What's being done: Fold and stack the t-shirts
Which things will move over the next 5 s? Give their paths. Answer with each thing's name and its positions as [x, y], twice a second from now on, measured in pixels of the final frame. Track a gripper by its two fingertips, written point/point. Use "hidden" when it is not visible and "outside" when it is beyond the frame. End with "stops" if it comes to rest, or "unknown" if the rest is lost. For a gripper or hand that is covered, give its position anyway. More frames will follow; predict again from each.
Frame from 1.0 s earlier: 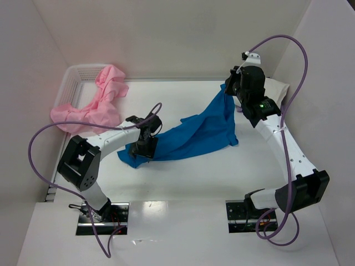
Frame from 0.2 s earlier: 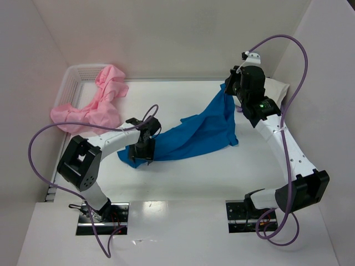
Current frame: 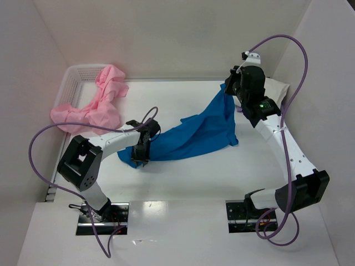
blue t-shirt: [192, 135] [190, 134] [187, 134] [186, 129] [187, 118] [188, 108] [182, 132] [179, 139] [180, 129] stops
robot's left gripper: [138, 165]/[143, 166] [139, 152]/[139, 152] [128, 124]/[128, 124] [123, 103]/[123, 103] [91, 52]/[91, 52] [65, 55]/[65, 55] [59, 79]/[59, 79] [112, 99]/[112, 99] [124, 93]/[124, 93] [124, 85]/[124, 85] [119, 86]/[119, 86]
robot's right gripper: [226, 80]/[226, 80] [225, 82]/[225, 82] [225, 82]/[225, 82] [228, 72]/[228, 72] [259, 33]/[259, 33] [303, 34]/[303, 34] [306, 51]/[306, 51] [241, 77]/[241, 77] [223, 75]/[223, 75] [222, 57]/[222, 57] [220, 66]/[220, 66]

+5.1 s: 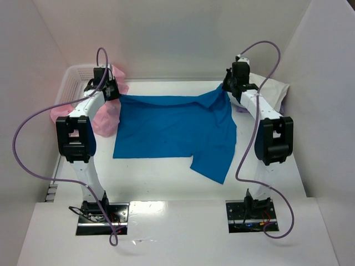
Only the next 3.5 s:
robot's left gripper: [119, 96]/[119, 96] [118, 106]/[118, 106] [119, 115]/[119, 115] [115, 111]/[125, 109] [137, 98]/[137, 98] [143, 106]/[143, 106] [138, 105]/[138, 105] [136, 106]/[136, 106]
robot's right gripper: [225, 84]/[225, 84] [238, 90]/[238, 90] [233, 116]/[233, 116] [230, 111]/[240, 115] [221, 99]/[221, 99] [215, 102]/[215, 102] [220, 106]/[220, 106] [223, 108]/[223, 108]

